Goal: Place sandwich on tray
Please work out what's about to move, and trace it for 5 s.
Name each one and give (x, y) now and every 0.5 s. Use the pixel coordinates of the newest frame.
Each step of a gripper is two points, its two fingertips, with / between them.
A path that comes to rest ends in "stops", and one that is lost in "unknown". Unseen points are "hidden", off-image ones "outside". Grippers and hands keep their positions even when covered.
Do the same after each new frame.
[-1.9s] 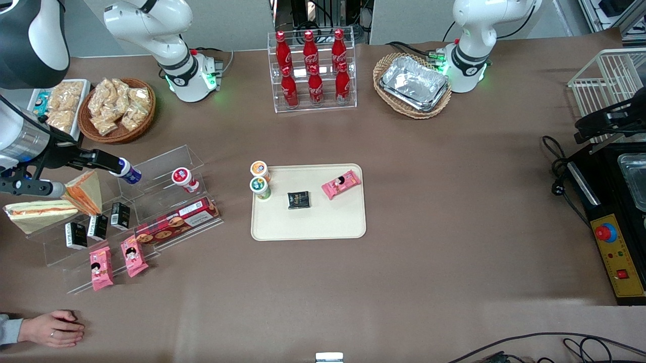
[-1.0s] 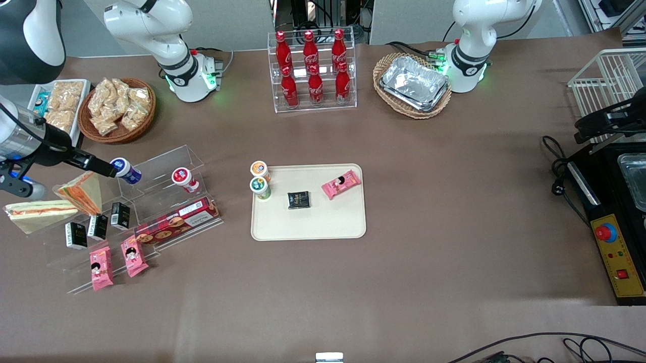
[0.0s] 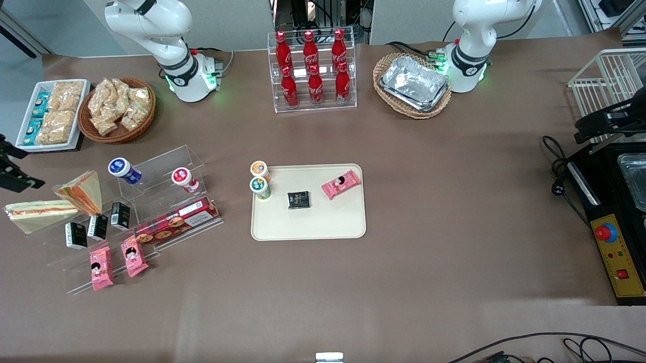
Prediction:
wrapped triangular sandwich: (39, 215) (39, 215) (39, 215) (39, 215) (39, 215) (39, 215) (38, 215) (41, 216) (56, 219) (72, 221) (95, 223)
gripper: (29, 158)/(43, 185) (14, 169)/(23, 198) (14, 180)/(17, 211) (15, 184)/(18, 214) (23, 193)/(28, 221) (27, 199)/(32, 226) (33, 207)/(35, 220) (21, 211)/(22, 222) (0, 210)/(0, 218) (31, 216)/(32, 222) (83, 220)/(84, 227)

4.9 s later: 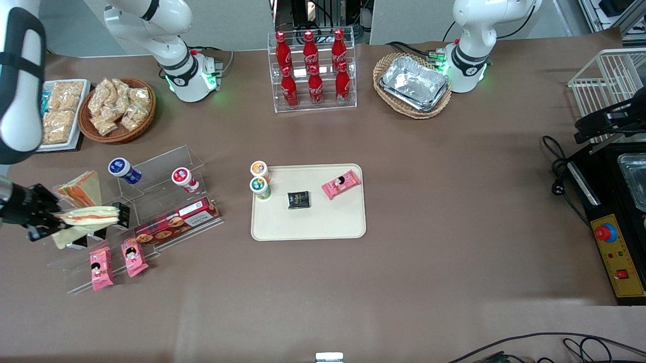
wrapped triangular sandwich: (83, 223) (125, 222) (167, 220) (218, 215) (264, 213) (291, 218) (299, 224) stops
gripper: (71, 220)/(72, 226) (114, 220)/(115, 226) (154, 215)/(155, 222) (205, 208)/(205, 214) (254, 209)/(254, 215) (282, 214)/(282, 220) (294, 218)/(294, 223) (296, 222)/(296, 227) (298, 220)/(297, 234) (296, 213)/(296, 239) (300, 206)/(302, 231)

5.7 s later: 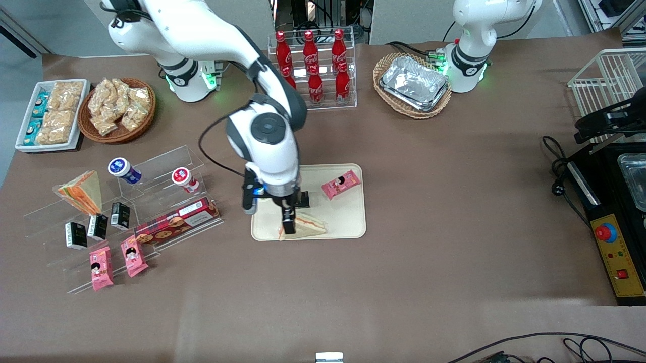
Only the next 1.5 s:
gripper: (292, 204)/(292, 231) (279, 204)/(280, 234) (238, 197)/(249, 226) (147, 196)/(167, 218)

